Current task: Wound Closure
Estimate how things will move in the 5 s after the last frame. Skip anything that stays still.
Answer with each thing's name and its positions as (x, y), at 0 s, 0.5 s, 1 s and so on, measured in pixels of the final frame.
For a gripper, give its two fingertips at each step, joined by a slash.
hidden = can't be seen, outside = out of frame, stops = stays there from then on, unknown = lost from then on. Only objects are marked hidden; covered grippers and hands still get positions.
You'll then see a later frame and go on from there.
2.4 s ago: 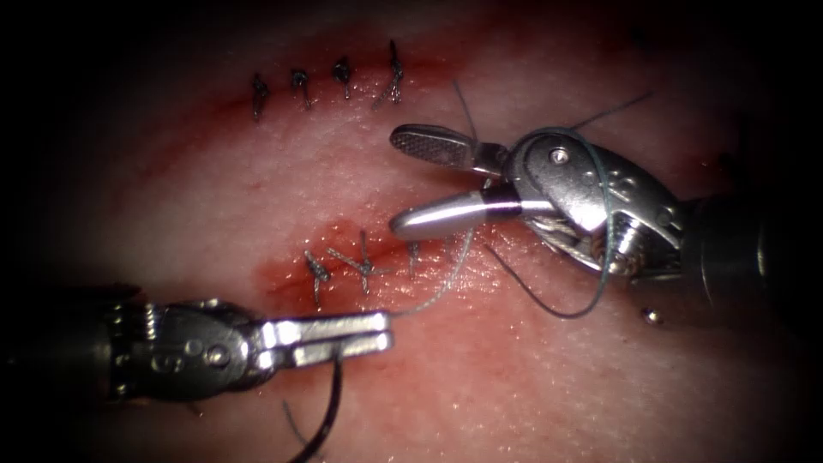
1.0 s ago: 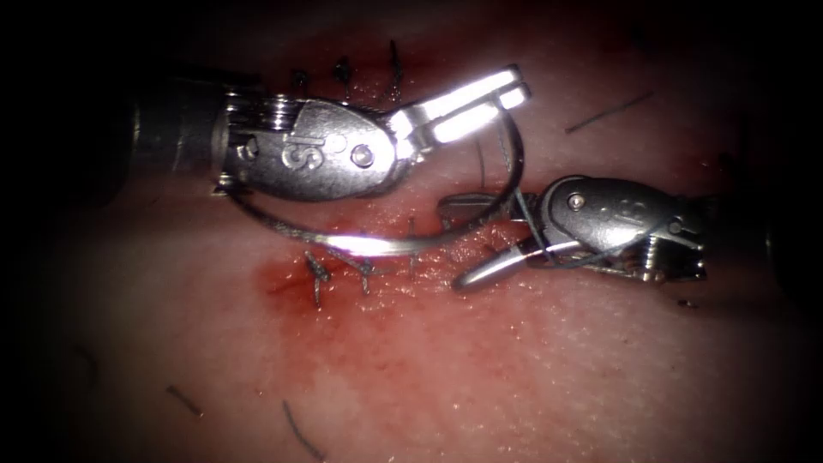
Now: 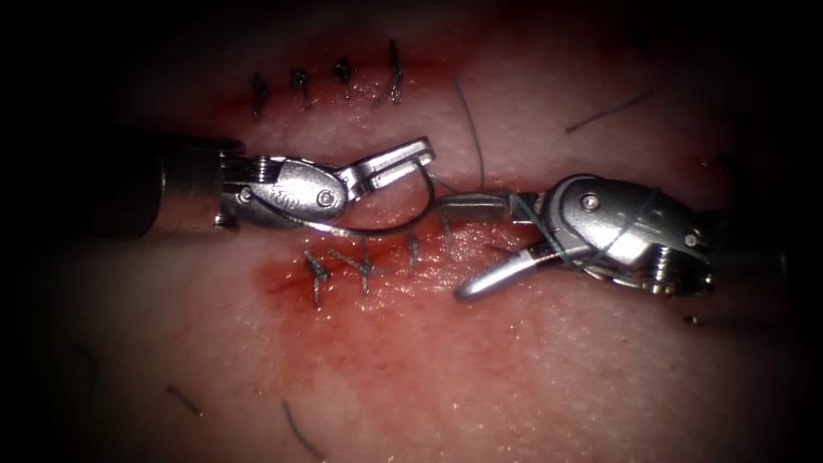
curved suture needle: (354, 208) (367, 358) (379, 399) (388, 367) (398, 327) (395, 288) (363, 255) (392, 121) (392, 29) hidden hidden
blue-grey suture thread: (540, 212) (533, 208) (532, 204) (537, 201) (538, 195) (536, 189) (534, 205) (500, 205) (471, 176) (456, 151) (455, 147)
left gripper: (427, 143)/(432, 157) (450, 255)/(454, 272) (463, 283)/(467, 300) (469, 255)/(474, 271) (474, 221)/(480, 237) (468, 191)/(474, 206) (442, 163)/(449, 179) outside outside outside outside
right gripper: (435, 203)/(457, 296) (458, 168)/(466, 238) (474, 152)/(466, 213) (485, 149)/(461, 211) (491, 138)/(454, 199) (468, 130)/(445, 168) (455, 158)/(448, 169) (474, 201)/(468, 211) (490, 228)/(483, 238) (506, 251)/(499, 261) (520, 272)/(513, 285)

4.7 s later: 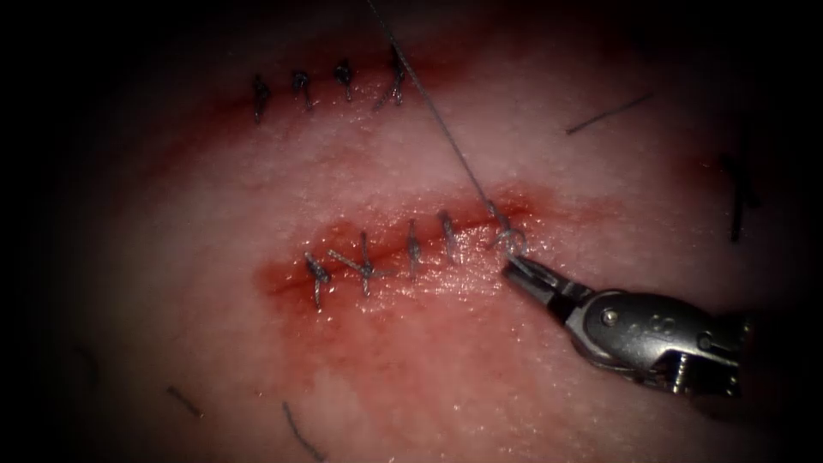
curved suture needle: hidden hidden hidden hidden hidden hidden hidden (363, 316) (360, 230) (356, 211) (354, 275)
blue-grey suture thread: (453, 144) (454, 148) (444, 150) (438, 158) (473, 186) (484, 193) (494, 199) (504, 206) (513, 211) (516, 228) (517, 224)
left gripper: outside outside outside outside outside outside outside (445, 216)/(450, 234) (443, 144)/(448, 161) (442, 126)/(447, 143) (444, 178)/(449, 195)
right gripper: (512, 260)/(505, 270) (523, 281)/(515, 294) (523, 301)/(515, 314) (538, 305)/(525, 327) (539, 304)/(503, 376) (513, 252)/(490, 306) (487, 201)/(478, 236) (462, 149)/(465, 166) (504, 265)/(516, 280) (497, 322)/(557, 366) (499, 322)/(546, 357)

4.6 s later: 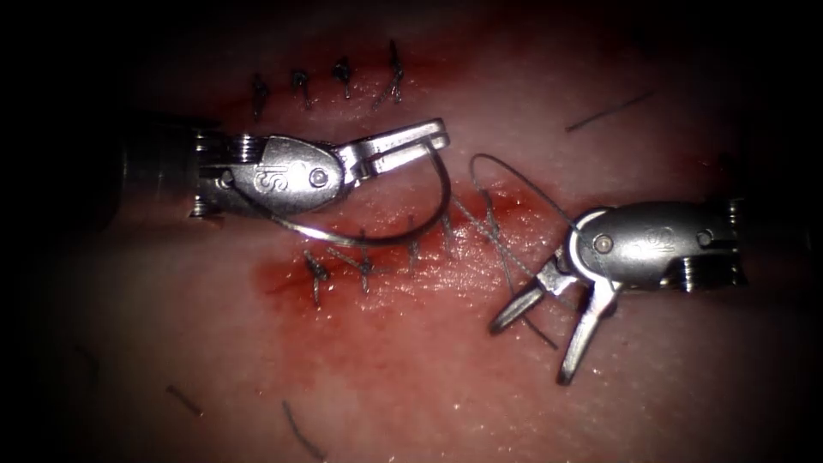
curved suture needle: (355, 211) (354, 291) (354, 370) hidden hidden hidden hidden hidden hidden (621, 427) (380, 307)
blue-grey suture thread: (517, 231) (517, 222) (517, 212) (505, 260) (494, 296) (491, 291) (496, 287) (484, 283) (482, 278) (514, 283) (442, 251)
left gripper: (442, 125)/(447, 141) (445, 191)/(449, 208) (447, 257)/(451, 275) outside outside outside outside outside outside (662, 352)/(664, 385) (550, 168)/(556, 195)
right gripper: (492, 331)/(564, 382) (500, 320)/(541, 350) (508, 309)/(518, 319) (498, 237)/(508, 248) (484, 183)/(493, 195) (467, 144)/(475, 157) (461, 133)/(467, 147) (473, 119)/(483, 161) (482, 125)/(493, 195) (472, 189)/(476, 253) (412, 239)/(412, 262)

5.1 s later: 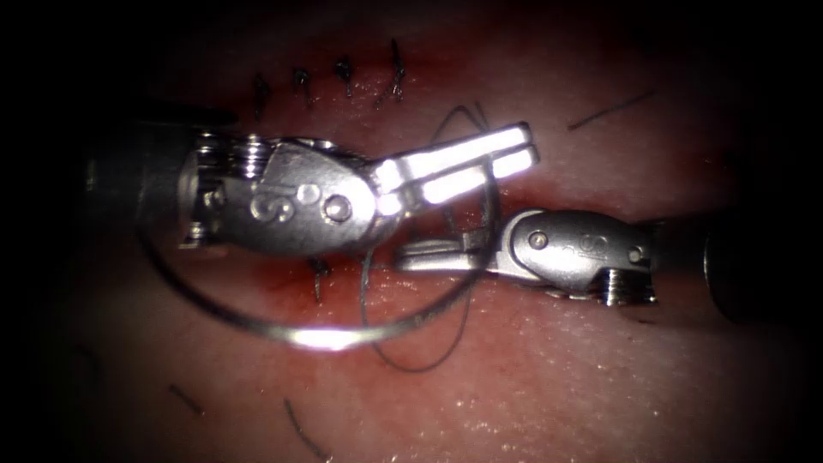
curved suture needle: (332, 283) (270, 257) (208, 231) (245, 294) (282, 356) (319, 418) (331, 427) (342, 436) (387, 386) (449, 278) (386, 182)
blue-grey suture thread: (427, 244) (429, 238) (431, 231) (456, 227) (482, 223) (508, 219) (505, 222) (502, 224) (506, 206) (474, 189) (444, 180)
left gripper: (527, 131)/(535, 157) (465, 135)/(471, 158) (404, 139)/(408, 159) (427, 206)/(429, 225) (450, 273)/(451, 292) (473, 340)/(473, 358) (486, 351)/(486, 369) (499, 362)/(499, 380) (475, 297)/(477, 314) (417, 188)/(419, 202) outside
right gripper: (400, 250)/(399, 264) (332, 304)/(334, 320) (264, 359)/(269, 377) (334, 278)/(324, 308) (405, 198)/(379, 239) (476, 117)/(435, 170) (476, 117)/(438, 158) (477, 117)/(442, 146) (481, 126)/(475, 135) (482, 150)/(478, 161) (496, 191)/(493, 204)

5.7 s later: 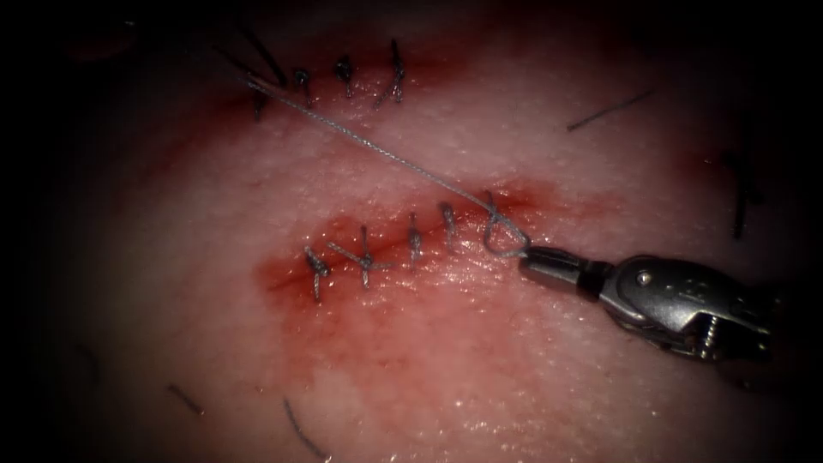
blue-grey suture thread: (405, 170) (395, 166) (385, 162) (375, 158) (394, 174) (418, 180) (410, 164) (407, 154) (405, 151) (423, 133) (494, 94)
right gripper: (523, 253)/(521, 268) (526, 248)/(524, 262) (529, 243)/(527, 256) (532, 238)/(530, 251) (565, 212)/(546, 261) (572, 179)/(541, 253) (531, 172)/(501, 245) (490, 166)/(460, 239) (452, 152)/(424, 224) (424, 146)/(400, 205) (426, 147)/(416, 162)

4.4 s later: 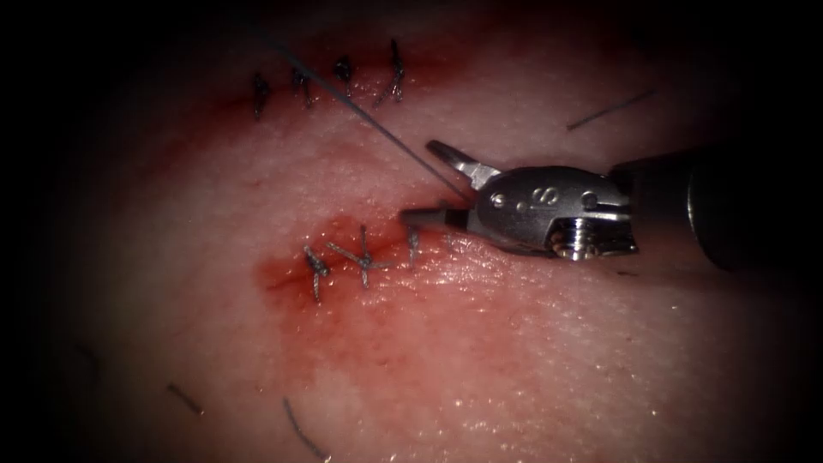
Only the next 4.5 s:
blue-grey suture thread: (405, 149) (495, 68) (492, 196) (489, 324) (486, 427) stops
left gripper: outside outside outside outside (333, 332)/(357, 461) (414, 255)/(450, 366) (533, 209)/(579, 281) (568, 206)/(604, 254) (572, 209)/(586, 230) (542, 179)/(549, 192)
right gripper: (428, 144)/(400, 216) (409, 152)/(401, 162) (495, 129)/(476, 162) (582, 107)/(551, 161) (646, 88)/(607, 162) (649, 78)/(613, 158) (660, 80)/(629, 163) (660, 89)/(631, 172) (656, 95)/(629, 178) (621, 134)/(608, 216)

